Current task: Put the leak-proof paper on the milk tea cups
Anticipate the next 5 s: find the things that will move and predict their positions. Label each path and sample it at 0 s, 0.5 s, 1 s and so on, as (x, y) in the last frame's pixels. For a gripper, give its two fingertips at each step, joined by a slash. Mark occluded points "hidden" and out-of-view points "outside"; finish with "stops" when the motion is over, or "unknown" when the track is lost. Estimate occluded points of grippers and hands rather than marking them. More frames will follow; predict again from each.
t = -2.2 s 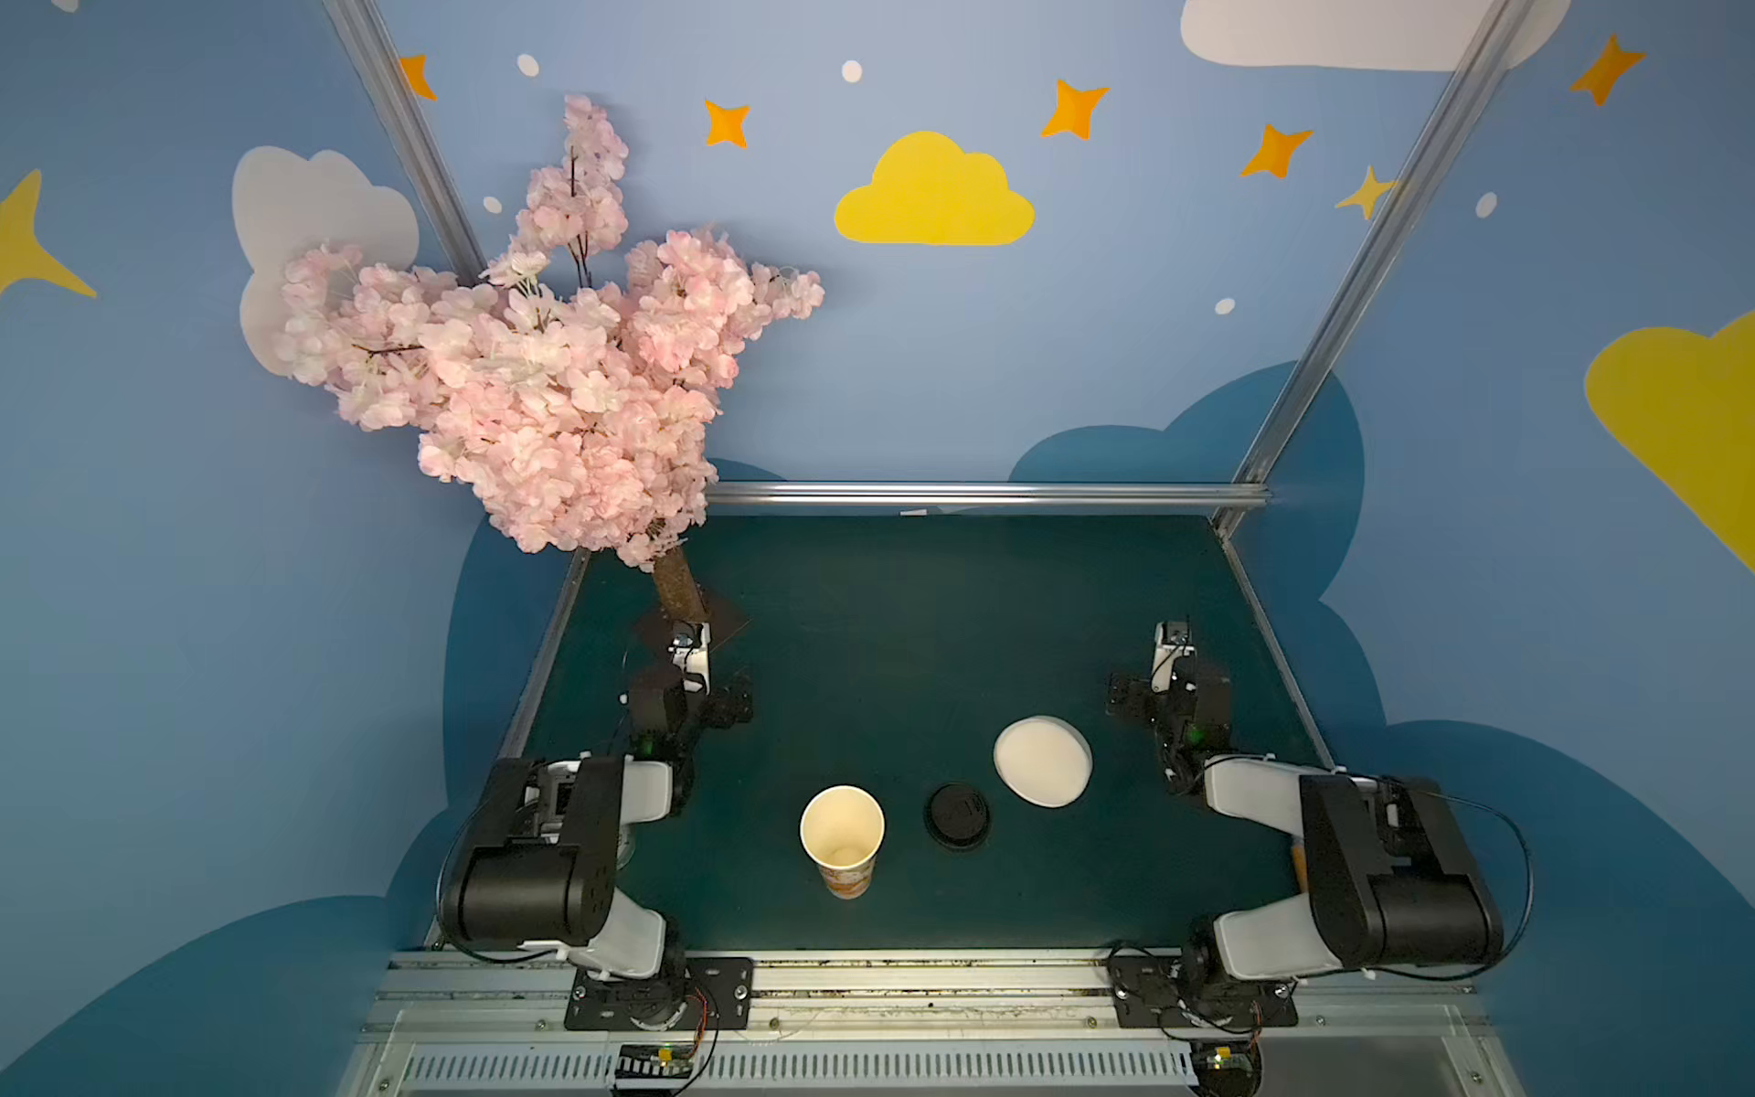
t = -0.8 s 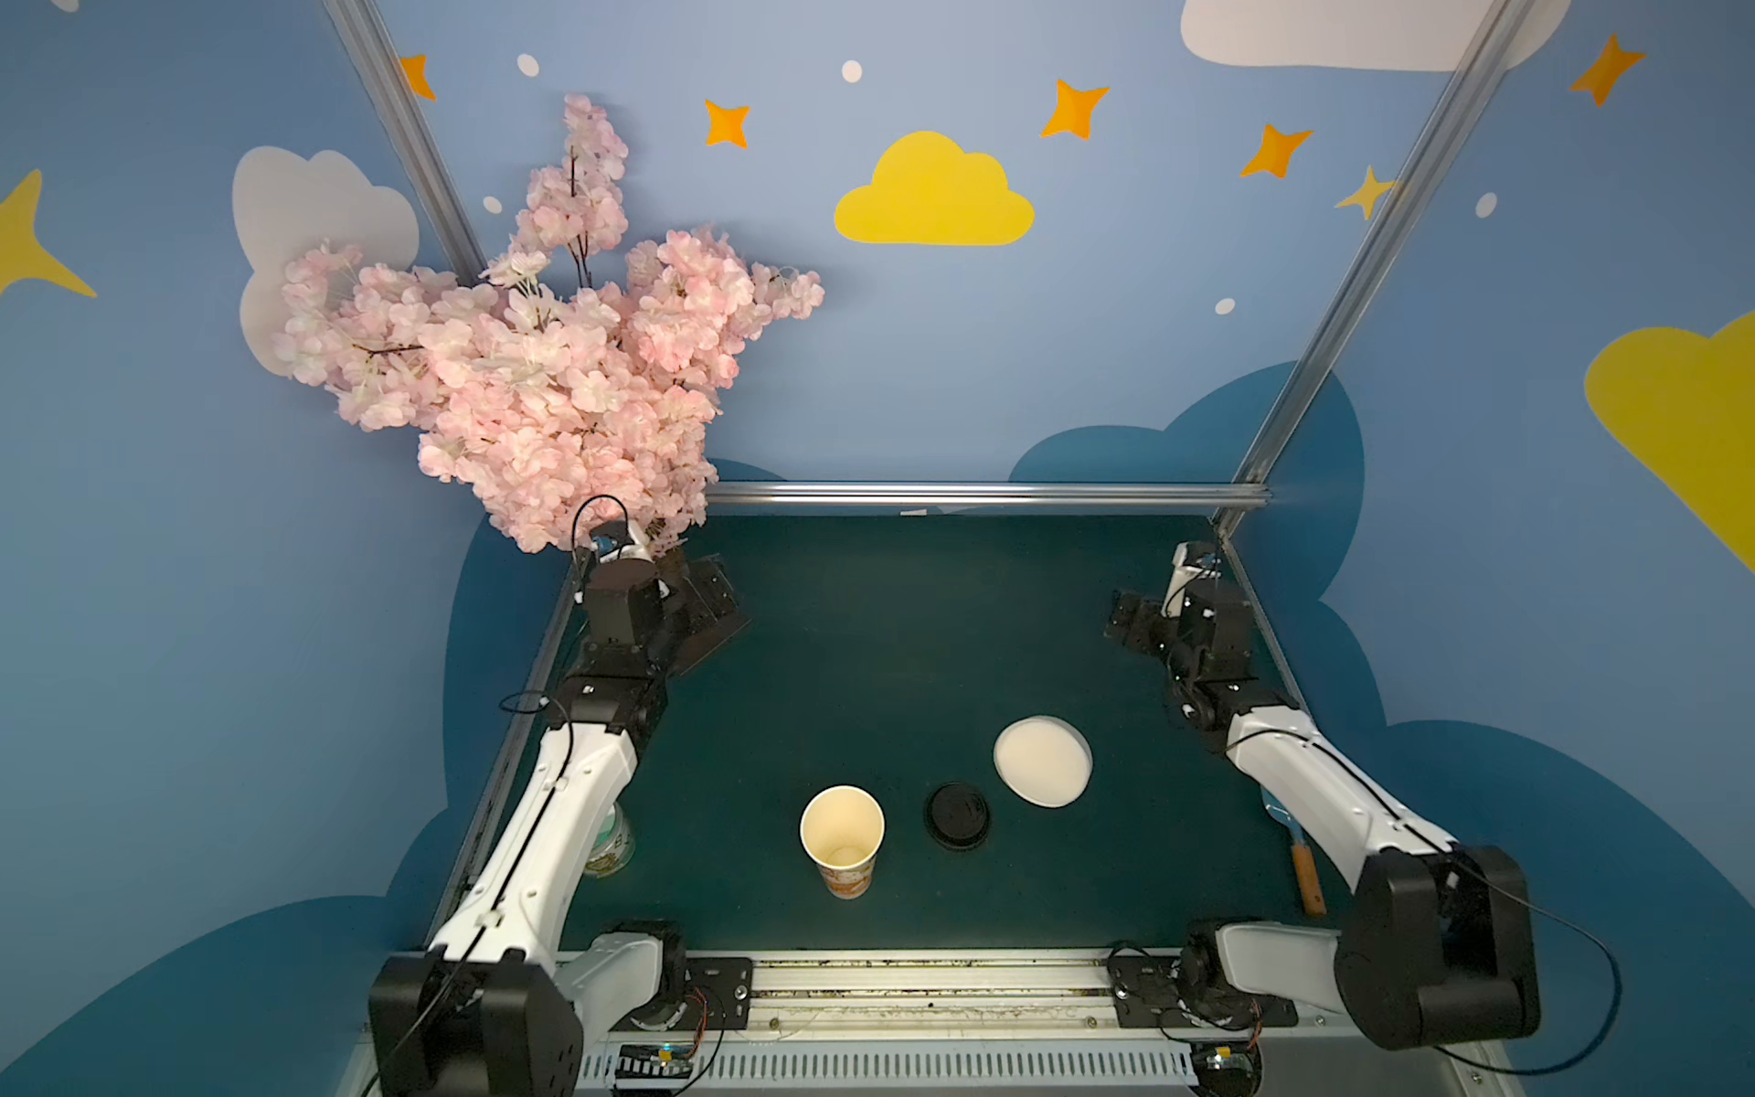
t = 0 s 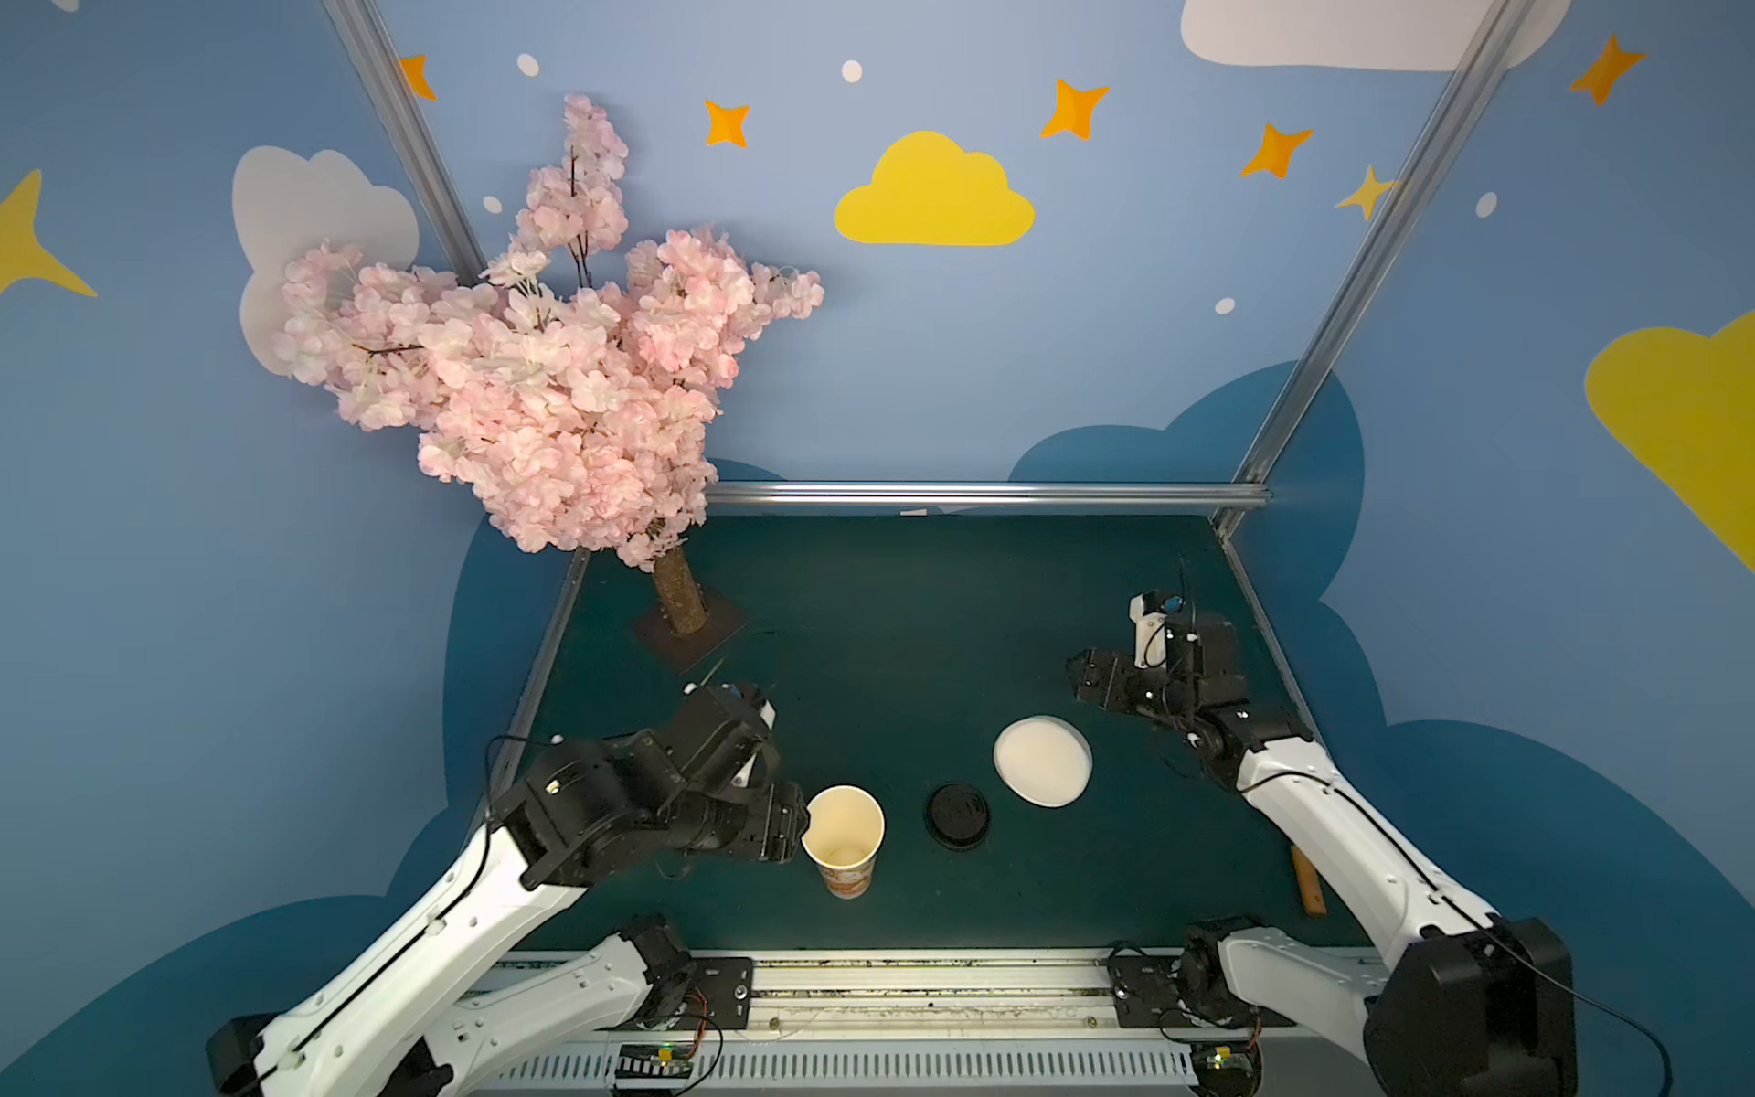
paper milk tea cup: (842, 836) (842, 836) (846, 828) (853, 813) (862, 825) (859, 828) (866, 828) (865, 830) (865, 798) (870, 721) (881, 659)
left gripper: (801, 836)/(803, 795) (835, 832)/(838, 801) (831, 810)/(835, 792) (837, 727)/(843, 690) (824, 714)/(828, 670) (822, 787)/(827, 747) (836, 817)/(842, 781) (842, 823)/(849, 804) (845, 795)/(853, 781) (854, 715)/(862, 704) (867, 646)/(876, 638)
right gripper: (1072, 694)/(1078, 655) (1069, 713)/(1074, 676) (1054, 740)/(1059, 706) (1043, 762)/(1046, 728) (1045, 763)/(1050, 727) (1045, 754)/(1050, 718) (1045, 751)/(1050, 716) (1047, 751)/(1052, 716) (1048, 753)/(1053, 717) (1050, 761)/(1056, 725) (1059, 764)/(1064, 736)

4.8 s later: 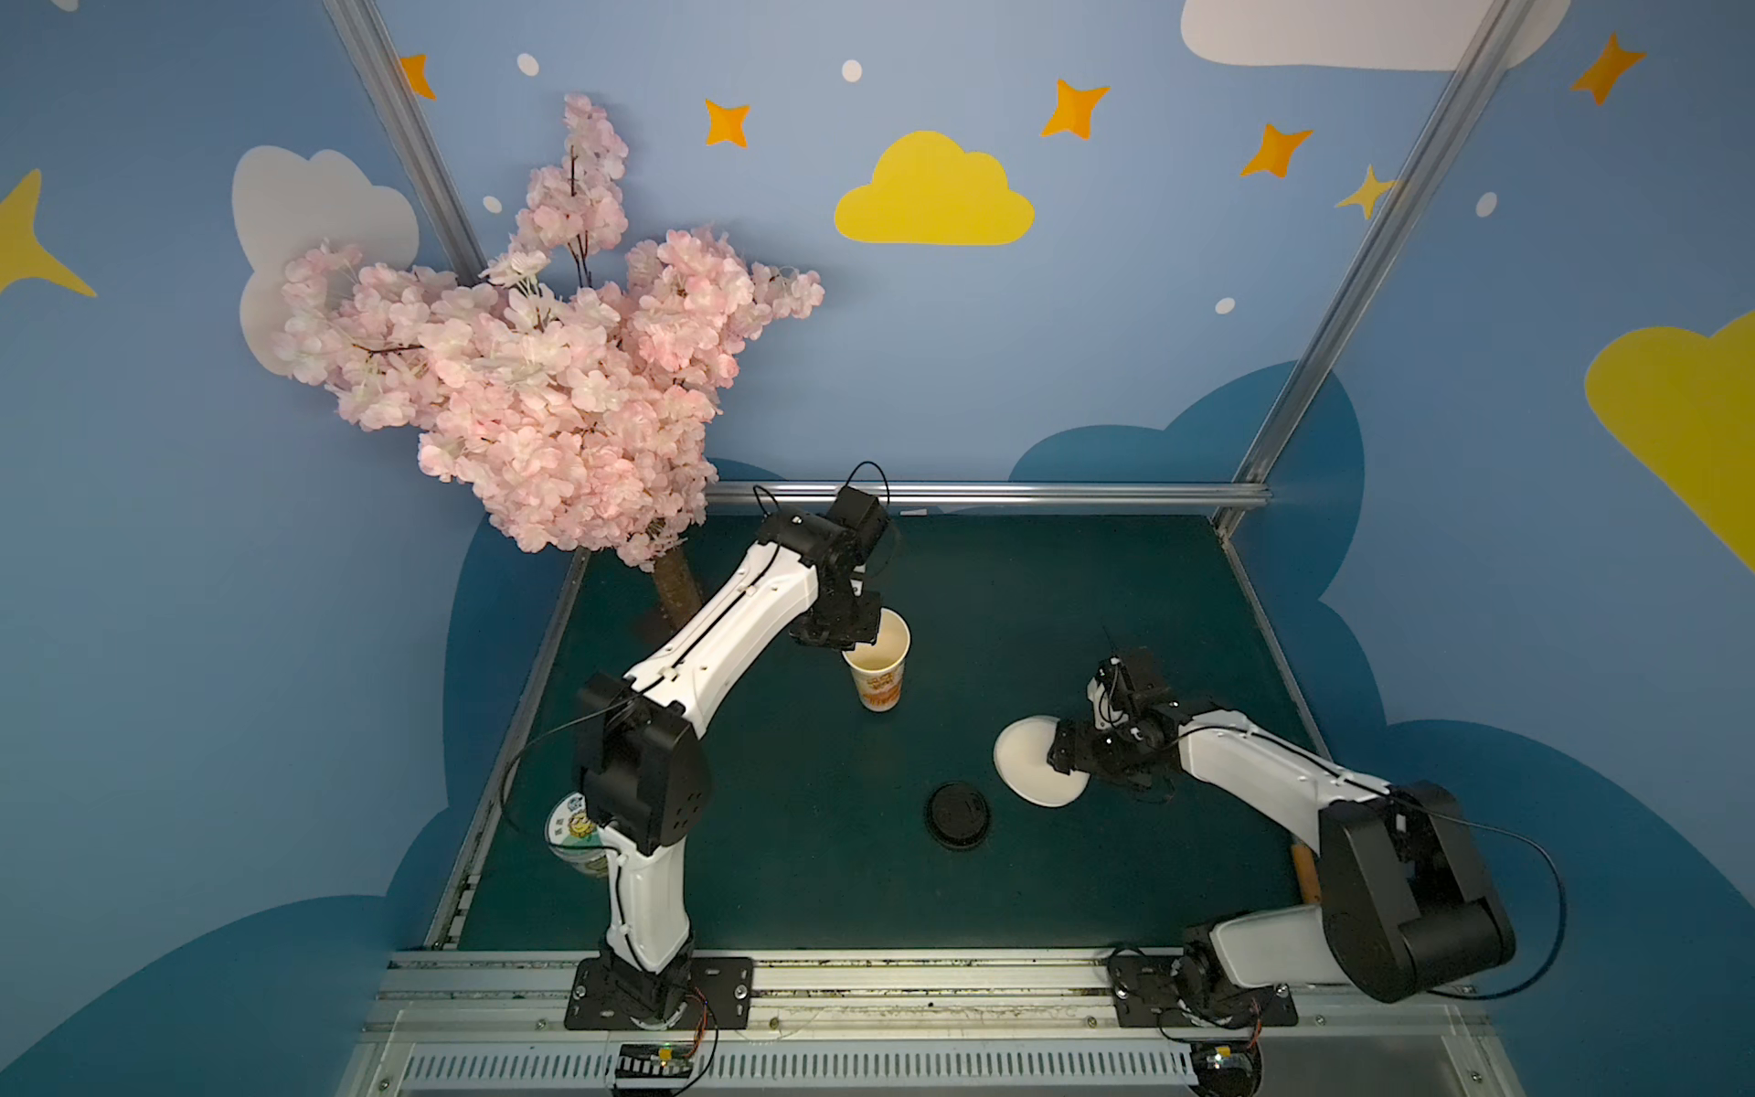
round translucent leak-proof paper: (1042, 760) (1042, 760) (1036, 759) (1035, 756) (1042, 719) (1021, 664) (960, 623) (908, 634) (905, 628) (905, 635) (892, 621)
left gripper: (861, 644)/(869, 636) (875, 647)/(883, 639) (874, 646)/(882, 636) (869, 634)/(871, 618) (867, 642)/(867, 628) (892, 673)/(888, 653) (908, 677)/(894, 650) (877, 650)/(872, 639) (880, 653)/(875, 639) (882, 648)/(879, 639) (879, 630)/(876, 622)
right gripper: (1053, 768)/(1058, 732) (1067, 760)/(1069, 740) (1070, 756)/(1072, 743) (1071, 751)/(1072, 741) (1058, 713)/(1058, 705) (1035, 658)/(1035, 652) (976, 612)/(976, 606) (938, 609)/(938, 603) (930, 603)/(930, 598) stops

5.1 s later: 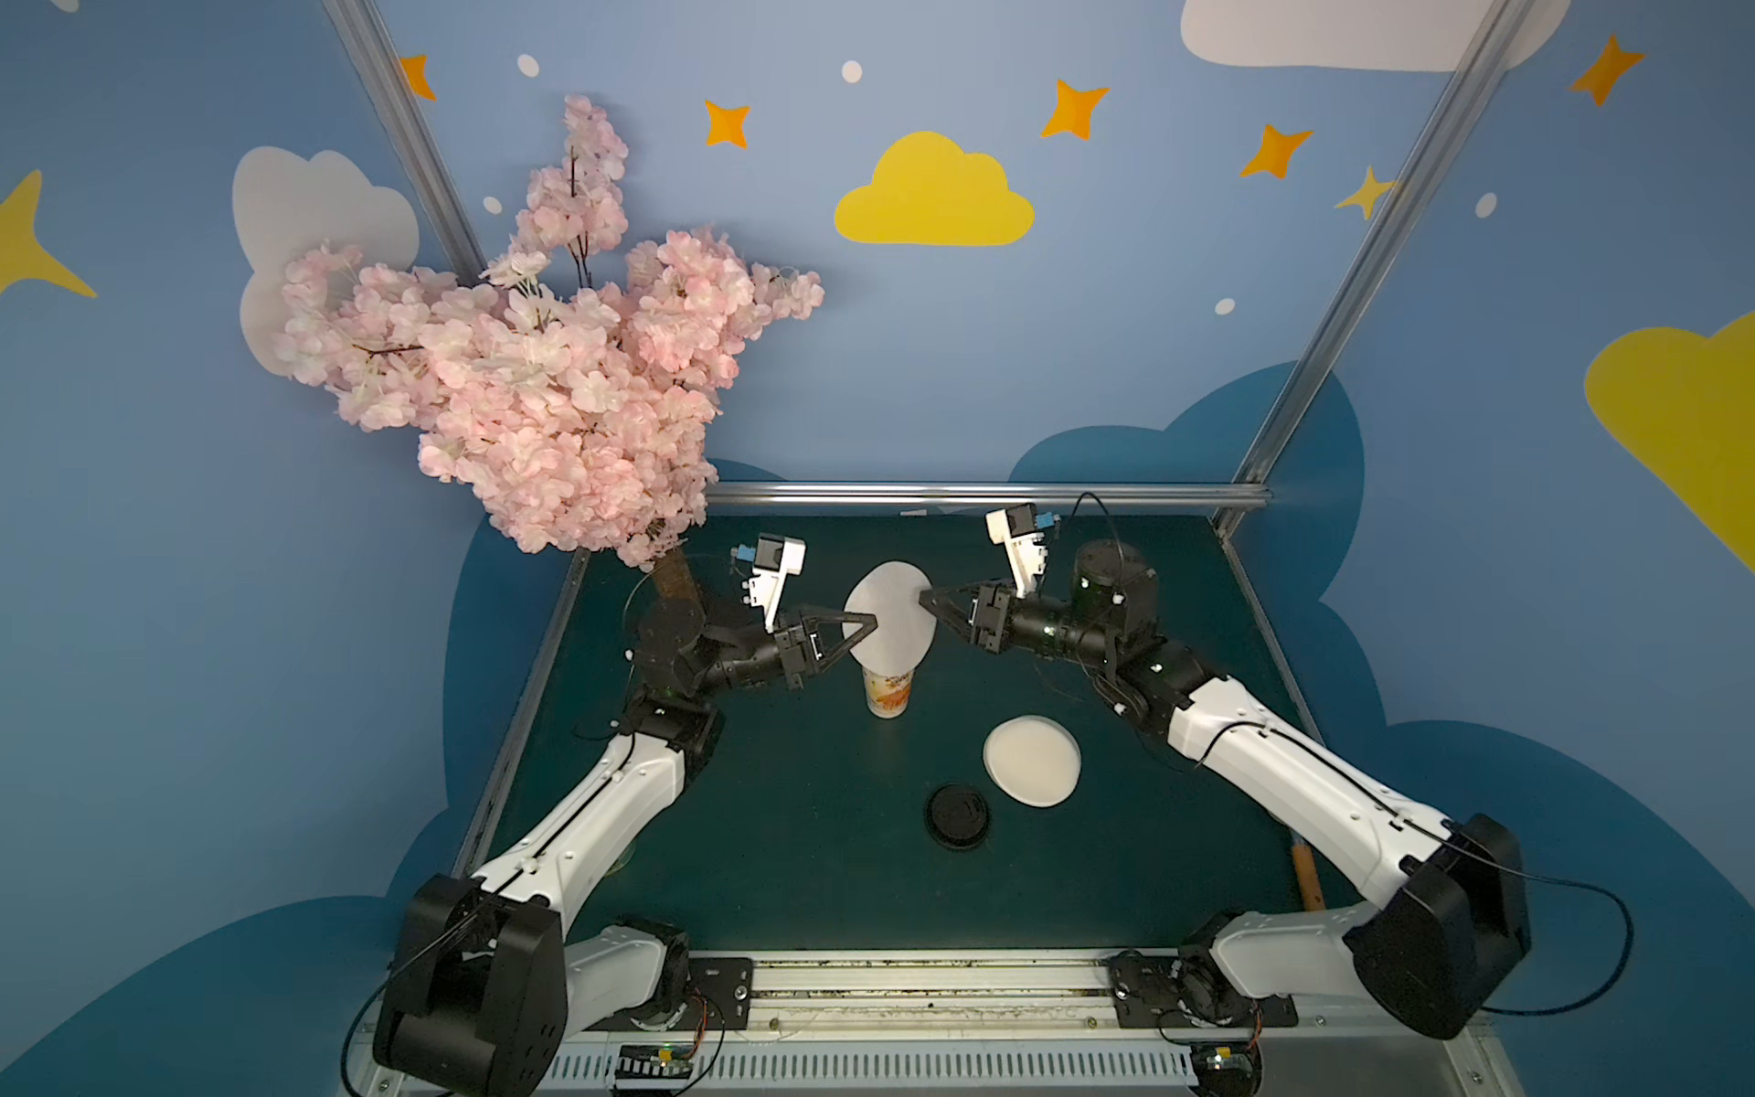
left gripper: (877, 625)/(875, 617) (887, 605)/(885, 600) (879, 612)/(879, 606) (869, 620)/(869, 614) (862, 624)/(862, 619) (857, 621)/(857, 615) (858, 615)/(858, 609) (861, 617)/(861, 611) (855, 620)/(852, 611) (828, 628)/(817, 609) (812, 644)/(801, 620)
right gripper: (919, 601)/(919, 595) (929, 604)/(929, 599) (914, 611)/(914, 605) (910, 615)/(910, 610) (910, 626)/(910, 621) (908, 621)/(908, 615) (915, 625)/(915, 617) (921, 628)/(924, 612) (941, 682)/(940, 651) (949, 845)/(930, 804) (946, 845)/(927, 802)

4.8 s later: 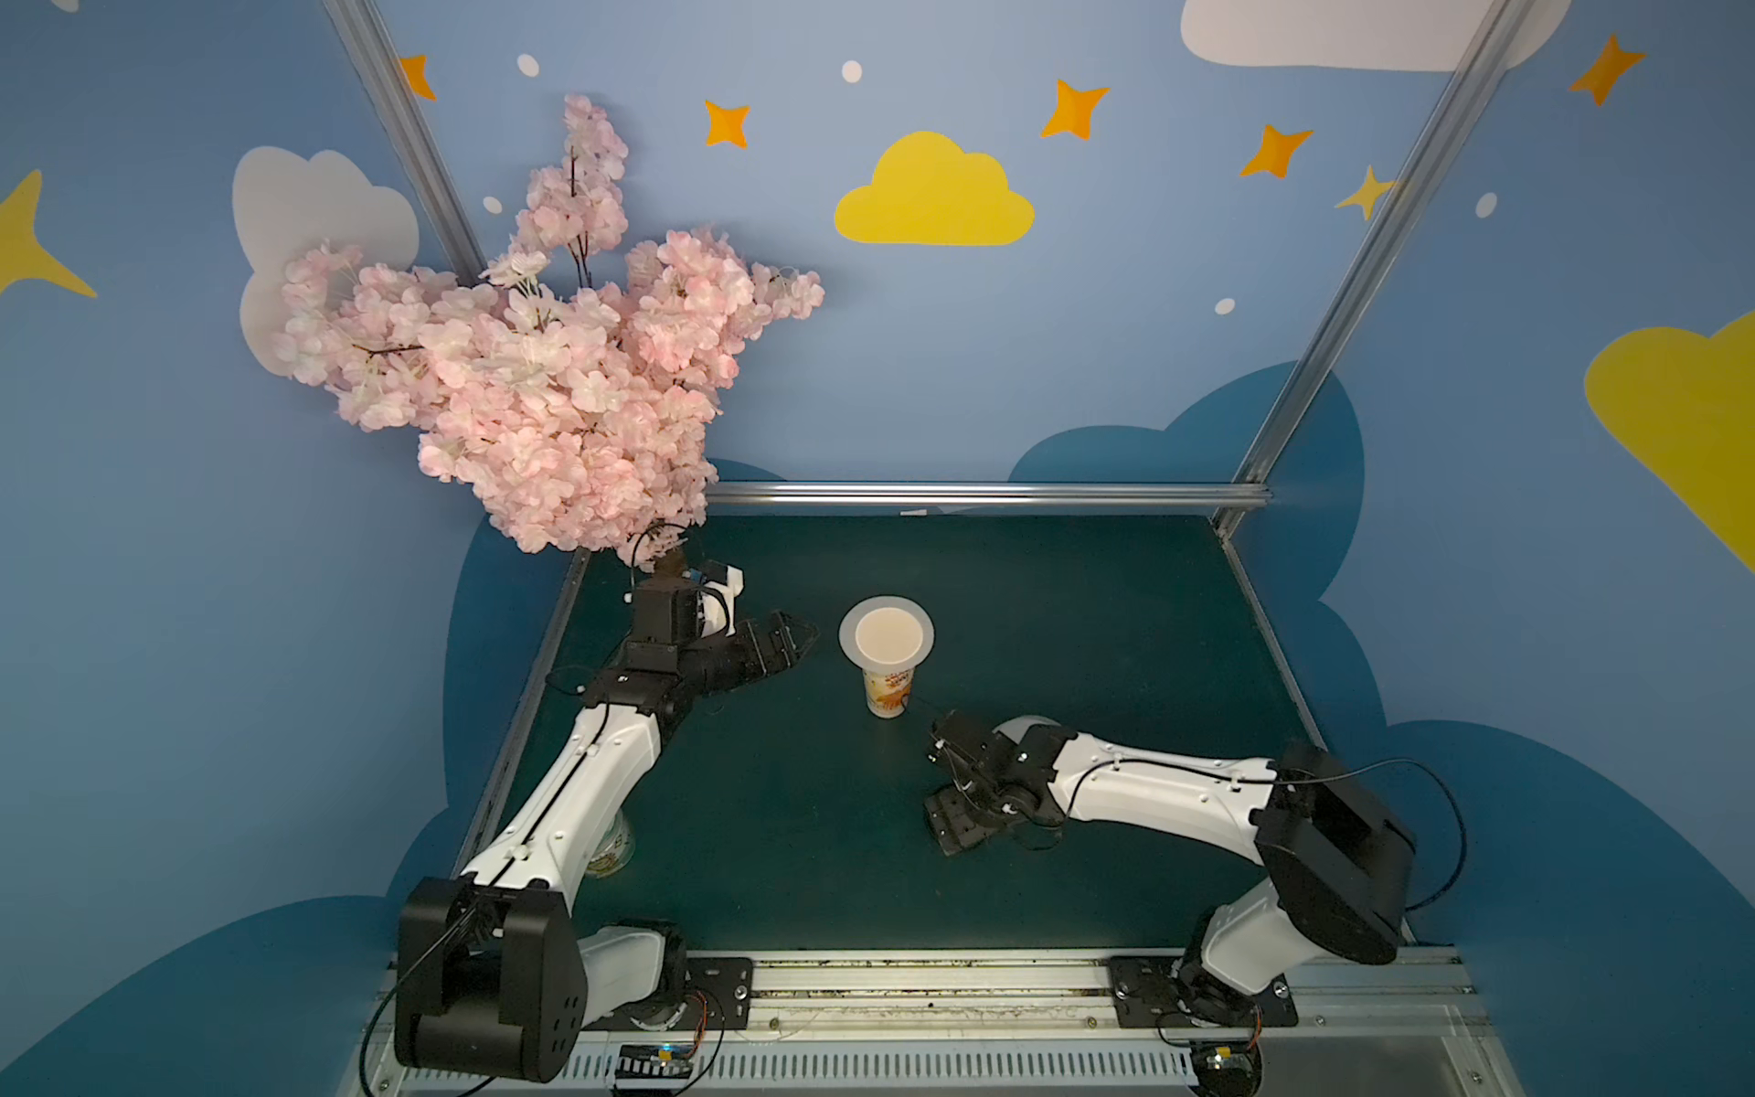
black cup lid: (957, 815) (957, 815) (965, 807) (977, 711) (902, 642) (886, 631) stops
left gripper: (812, 644)/(801, 620) (812, 644)/(801, 620) (804, 648)/(791, 624) (814, 632)/(800, 614) (830, 635)/(819, 616) (837, 635)/(826, 615) stops
right gripper: (946, 847)/(927, 804) (944, 840)/(927, 798) (953, 833)/(936, 790) (972, 745)/(954, 706) (900, 674)/(878, 635) (880, 658)/(860, 619) stops

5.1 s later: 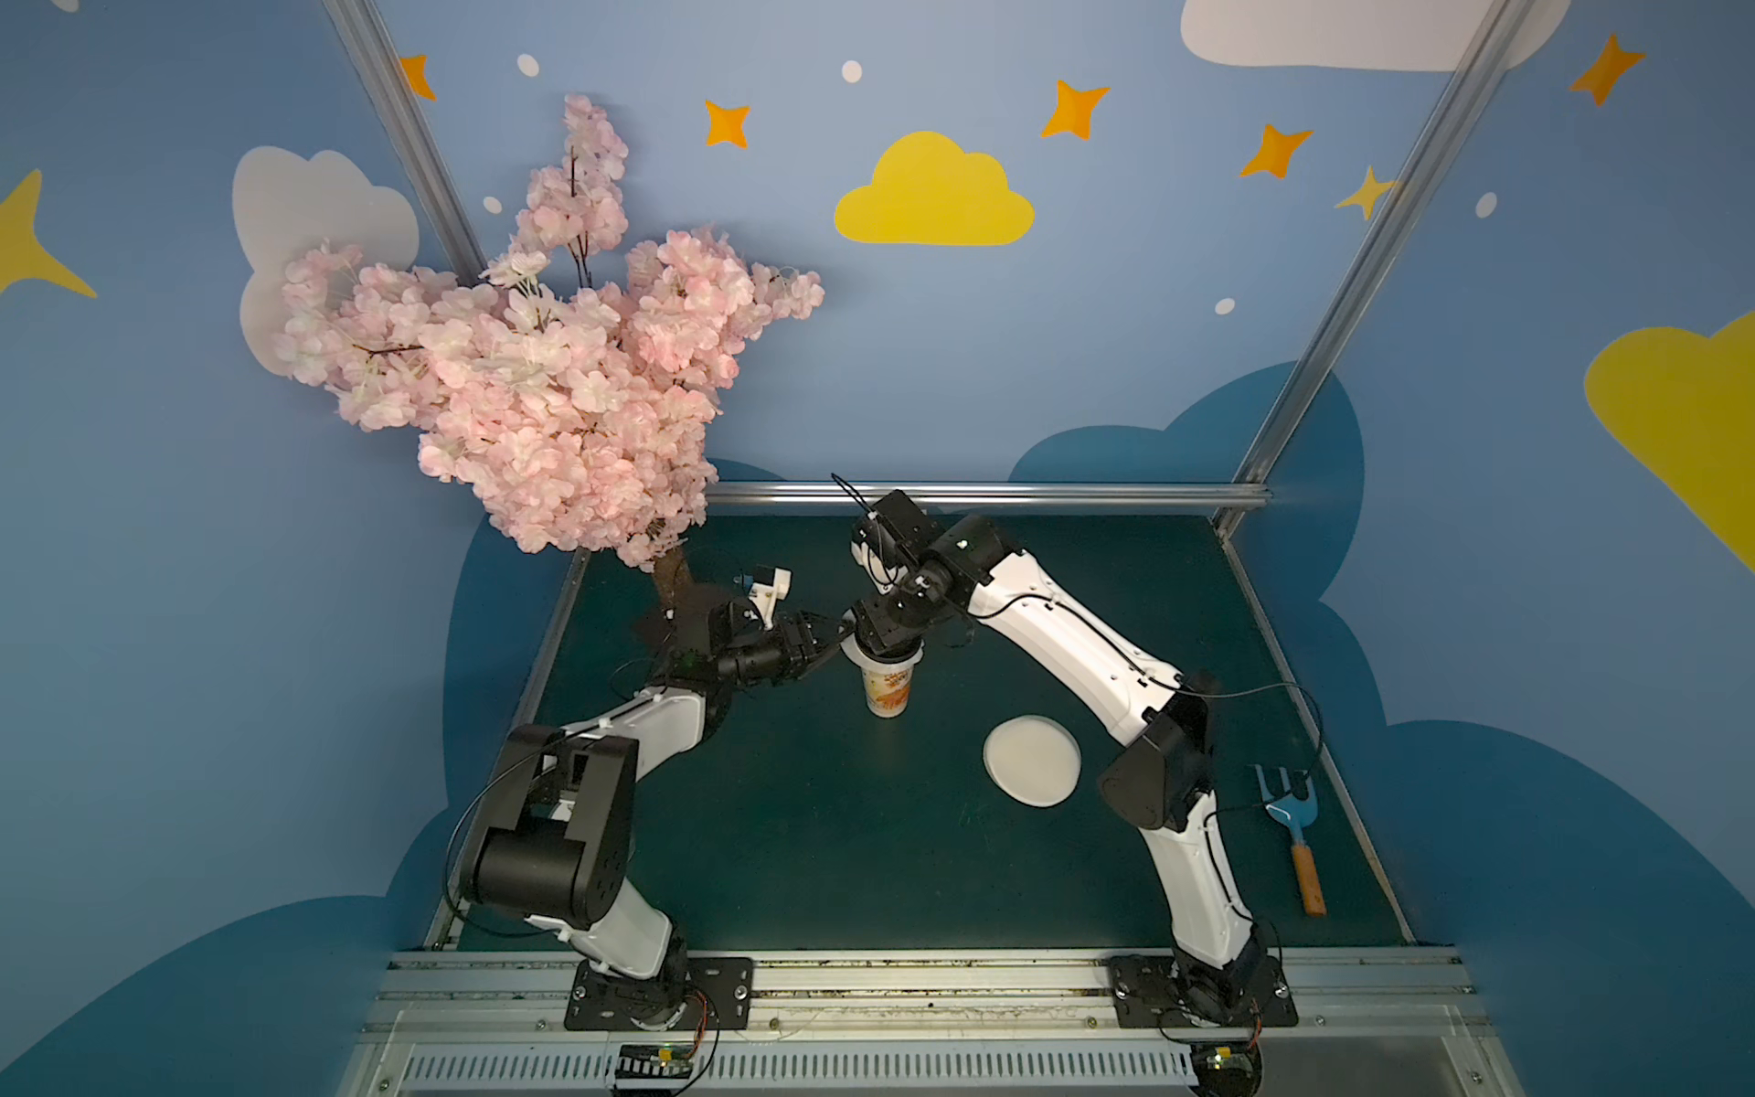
left gripper: (845, 636)/(836, 617) (853, 620)/(845, 606) (866, 629)/(858, 606) (869, 628)/(861, 605) (869, 622)/(861, 601) (872, 625)/(866, 606) stops
right gripper: (880, 653)/(861, 614) (880, 653)/(861, 614) (880, 653)/(863, 614) (882, 651)/(867, 617) (878, 648)/(867, 617) (875, 650)/(864, 620) (879, 639)/(872, 611) (892, 630)/(889, 605) (910, 631)/(909, 605) (915, 641)/(919, 619) (913, 650)/(919, 628)

